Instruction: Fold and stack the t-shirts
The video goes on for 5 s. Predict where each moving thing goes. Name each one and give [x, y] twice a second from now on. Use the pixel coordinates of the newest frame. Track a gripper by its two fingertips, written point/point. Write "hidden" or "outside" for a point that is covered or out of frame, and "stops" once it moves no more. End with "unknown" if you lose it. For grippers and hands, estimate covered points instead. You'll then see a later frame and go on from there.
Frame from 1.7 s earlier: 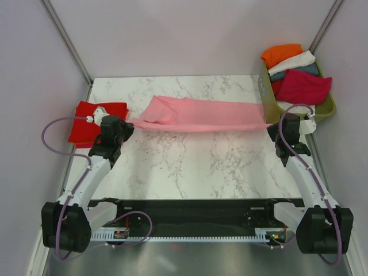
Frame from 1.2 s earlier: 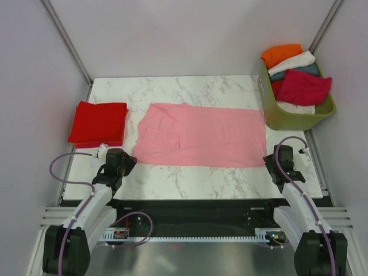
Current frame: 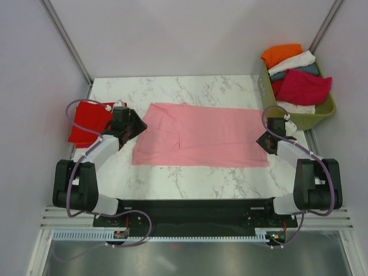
robot's left gripper: [138, 131]/[146, 125] [142, 129]/[149, 124] [146, 126]/[150, 124] [147, 127]/[150, 125] [148, 127]/[148, 127] [148, 125]/[148, 125] [147, 120]/[147, 120] [145, 116]/[145, 116] [144, 112]/[144, 112] [145, 115]/[148, 114] [143, 123]/[147, 121]
robot's right gripper: [260, 142]/[265, 147] [261, 143]/[261, 143] [260, 142]/[260, 142] [260, 141]/[260, 141] [260, 141]/[260, 141] [260, 140]/[260, 140] [261, 139]/[261, 139] [263, 137]/[263, 137] [266, 136]/[266, 136] [263, 135]/[268, 141] [229, 123]/[235, 125]

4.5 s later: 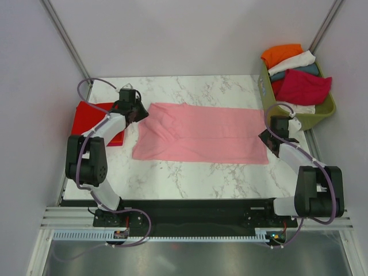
robot's left gripper: [145, 115]/[148, 114] [143, 123]/[147, 121] [142, 146]/[147, 144] [135, 160]/[144, 151] [135, 163]/[143, 153] [135, 162]/[142, 153] [138, 156]/[138, 156] [138, 143]/[138, 143] [138, 135]/[138, 135] [135, 159]/[135, 159] [144, 117]/[144, 117]
robot's right gripper: [263, 135]/[268, 141] [229, 123]/[234, 125] [198, 132]/[204, 133] [234, 138]/[238, 141] [243, 154]/[243, 154] [238, 154]/[238, 154] stops

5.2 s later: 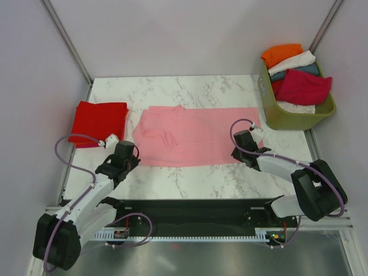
robot's left gripper: [134, 158]/[134, 158] [130, 164]/[132, 162] [127, 156]/[136, 148] [140, 146]/[149, 140] [144, 143]/[151, 138] [145, 144]/[151, 138] [146, 141]/[152, 136] [146, 141]/[152, 135] [144, 144]/[151, 138] [142, 147]/[149, 141] [139, 142]/[147, 136]
robot's right gripper: [235, 154]/[235, 154] [235, 154]/[235, 154] [212, 140]/[217, 141] [178, 139]/[183, 139] [169, 138]/[173, 138] [169, 138]/[169, 138] [177, 136]/[177, 136] [178, 133]/[178, 133] [176, 129]/[176, 129] [178, 130]/[185, 130] [217, 137]/[217, 137]

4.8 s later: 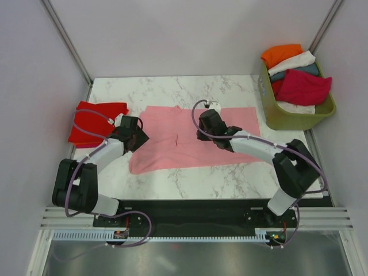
pink t-shirt: [195, 138] [195, 138] [195, 138] [198, 141] [201, 144] [201, 144] [201, 144] [201, 144] [201, 144] [196, 140] [197, 141]
robot's left gripper: [139, 145]/[147, 138] [141, 148]/[141, 148] [143, 160]/[143, 160] [139, 167]/[139, 167] [137, 154]/[138, 154] [145, 113]/[156, 106] [154, 100]/[164, 97] [156, 107]/[165, 105] [159, 108]/[159, 108] [154, 106]/[154, 106] [157, 117]/[157, 117]
robot's right gripper: [198, 133]/[201, 133] [244, 152]/[244, 152] [249, 154]/[249, 154] [253, 162]/[253, 162] [253, 150]/[253, 150] [235, 134]/[239, 135] [230, 131]/[234, 132] [229, 131]/[234, 132] [229, 131]/[234, 132] [227, 134]/[232, 136] [226, 126]/[231, 128]

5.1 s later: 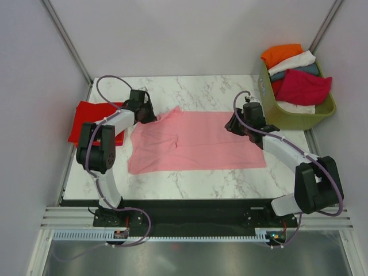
robot's left gripper: [157, 119]/[157, 119] [156, 131]/[156, 131] [149, 125]/[158, 123] [151, 122]/[158, 121] [152, 132]/[157, 131] [150, 132]/[155, 131] [153, 131]/[153, 131] [149, 117]/[149, 117] [147, 112]/[147, 112] [135, 112]/[135, 112] [133, 113]/[133, 113]
robot's right gripper: [226, 126]/[231, 128] [225, 128]/[230, 130] [224, 127]/[229, 129] [224, 128]/[229, 130] [224, 128]/[229, 130] [224, 128]/[229, 130] [226, 129]/[232, 131] [234, 113]/[243, 117] [248, 109]/[256, 112] [245, 109]/[254, 111] [243, 106]/[251, 108]

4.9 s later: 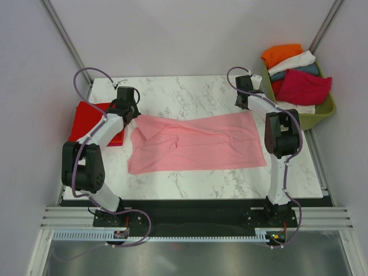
robot's left gripper: [133, 112]/[133, 112] [135, 113]/[135, 113] [136, 113]/[136, 113] [139, 113]/[139, 113] [147, 104]/[147, 104] [149, 98]/[149, 98] [151, 101]/[151, 101] [146, 110]/[146, 110] [140, 110]/[140, 110] [138, 113]/[138, 113] [139, 122]/[139, 122]
robot's right gripper: [243, 105]/[251, 107] [246, 108]/[253, 110] [249, 111]/[253, 112] [250, 112]/[250, 112] [255, 111]/[255, 111] [259, 111]/[259, 111] [259, 116]/[259, 116] [263, 120]/[263, 120] [267, 122]/[267, 122] [266, 126]/[266, 126] [265, 132]/[265, 132]

